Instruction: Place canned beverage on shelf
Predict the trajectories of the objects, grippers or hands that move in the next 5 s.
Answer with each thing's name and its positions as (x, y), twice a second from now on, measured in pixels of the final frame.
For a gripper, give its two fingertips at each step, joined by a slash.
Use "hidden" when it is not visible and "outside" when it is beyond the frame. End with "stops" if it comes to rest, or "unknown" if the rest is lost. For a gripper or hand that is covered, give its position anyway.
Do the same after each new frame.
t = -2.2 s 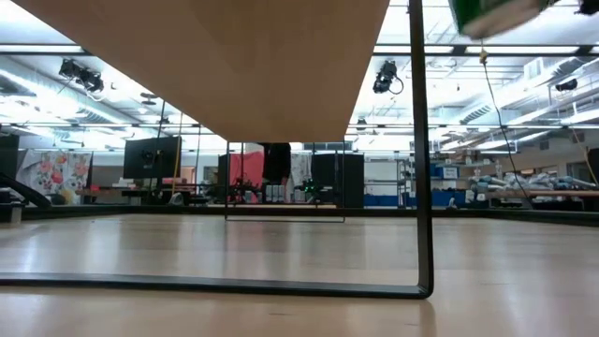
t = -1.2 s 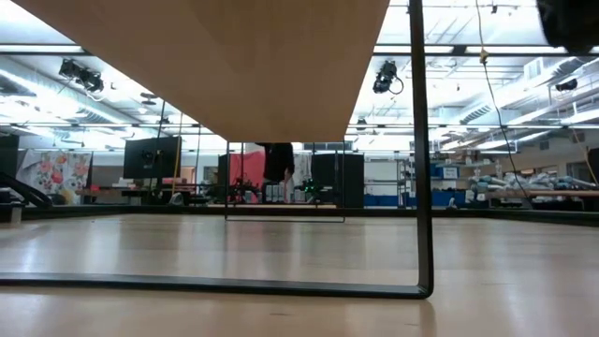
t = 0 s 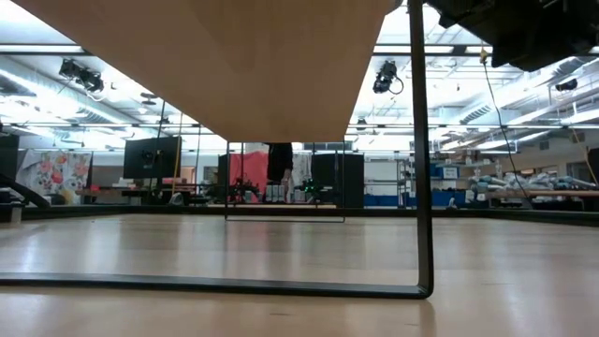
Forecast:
right gripper: outside outside outside outside (384, 2)/(398, 0) (394, 1)/(407, 0) stops

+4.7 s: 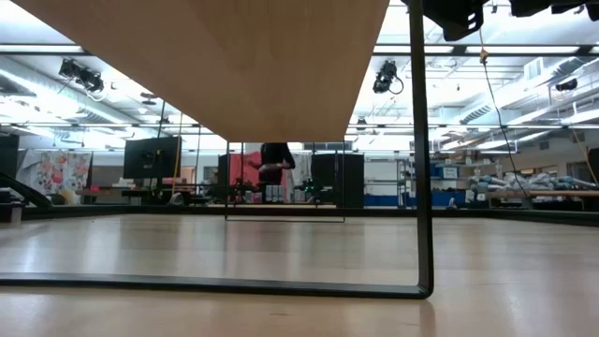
left gripper: outside outside outside outside outside (167, 49)/(148, 13) (158, 42)/(139, 7) stops
right gripper: (400, 0)/(412, 0) (398, 2)/(410, 0) (404, 0)/(416, 0) (413, 3)/(426, 0) (429, 18)/(446, 0) (439, 38)/(457, 3) (451, 54)/(468, 17) (456, 62)/(470, 23) stops

